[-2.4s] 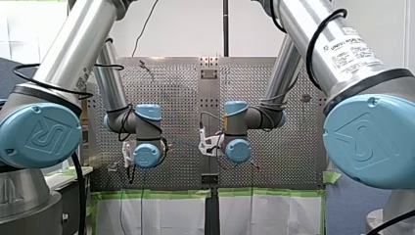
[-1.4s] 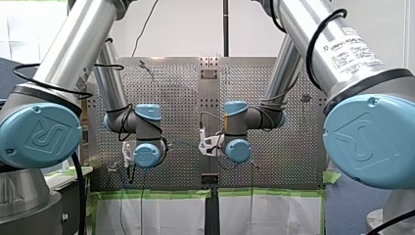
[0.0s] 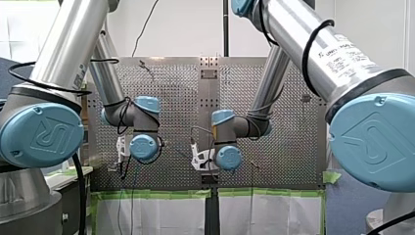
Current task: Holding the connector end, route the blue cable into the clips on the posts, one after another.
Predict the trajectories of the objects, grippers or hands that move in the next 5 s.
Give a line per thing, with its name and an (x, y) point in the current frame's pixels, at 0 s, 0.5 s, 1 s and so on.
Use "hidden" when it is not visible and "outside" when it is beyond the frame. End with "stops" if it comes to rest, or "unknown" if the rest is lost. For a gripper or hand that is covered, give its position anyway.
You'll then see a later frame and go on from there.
blue cable: (135, 178) (134, 168) (132, 157) (129, 145) (127, 135) (122, 130) (118, 126) (117, 121) (116, 118) (113, 119) (111, 120)
robot's left gripper: (158, 143) (156, 134) (150, 123) (147, 101) (142, 83) (137, 83) (136, 76) (133, 60) (127, 55) (129, 61) (130, 63)
robot's right gripper: (215, 157) (211, 144) (202, 120) (198, 90) (192, 77) (186, 74) (181, 63) (178, 59) (178, 52) (181, 57) (178, 59)

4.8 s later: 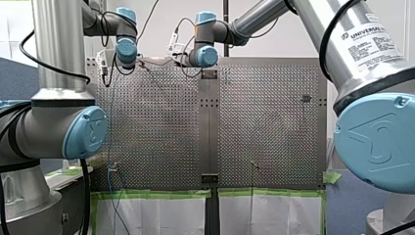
blue cable: (110, 119) (113, 120) (115, 121) (111, 121) (108, 121) (105, 121) (103, 121) (103, 121) (106, 121) (112, 122) (119, 122)
robot's left gripper: (130, 63) (130, 64) (130, 65) (130, 65) (127, 68) (128, 68) (127, 69) (129, 69) (128, 69) (131, 75) (132, 79)
robot's right gripper: (180, 60) (175, 60) (175, 61) (179, 60) (184, 60) (189, 62) (188, 61) (187, 66) stops

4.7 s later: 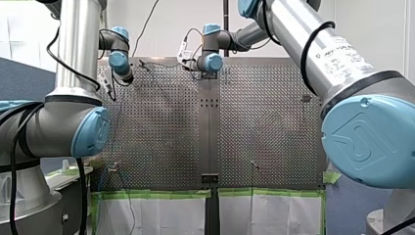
blue cable: (115, 122) (121, 122) (123, 122) (124, 121) (124, 120) (127, 119) (132, 119) (130, 119) (128, 119) (129, 119) (131, 119)
robot's left gripper: (130, 77) (132, 79) (130, 76) (136, 66) (139, 58) (138, 58) (141, 61) (140, 60) (148, 58) (157, 57) (155, 61)

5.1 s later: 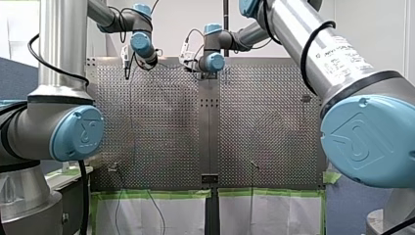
blue cable: (132, 119) (130, 119) (131, 119) (132, 119) (130, 117) (123, 113) (121, 110) (121, 108) (121, 101) (124, 95) (129, 90)
robot's left gripper: (155, 60) (154, 59) (155, 59) (159, 64) (172, 79) (179, 90) (183, 99) (184, 112) (188, 122) (195, 136) (198, 141)
robot's right gripper: (189, 66) (189, 66) (189, 66) (191, 70) (199, 85) (205, 102) (211, 114) (214, 123) (215, 130) (219, 141) (223, 153)

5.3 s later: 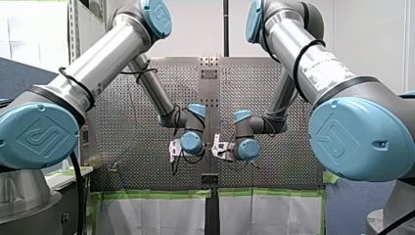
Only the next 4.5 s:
blue cable: (130, 88) (133, 87) (135, 87) (138, 88) (143, 90) (148, 93) (153, 97) (157, 101) (159, 103) (161, 104)
robot's left gripper: (202, 149) (204, 161) (206, 168) (213, 173) (225, 173) (232, 164) (240, 173) (245, 170) (249, 168) (248, 167)
robot's right gripper: (227, 156) (230, 167) (235, 174) (239, 171) (250, 165) (260, 168) (270, 166) (268, 162) (272, 171) (278, 168)

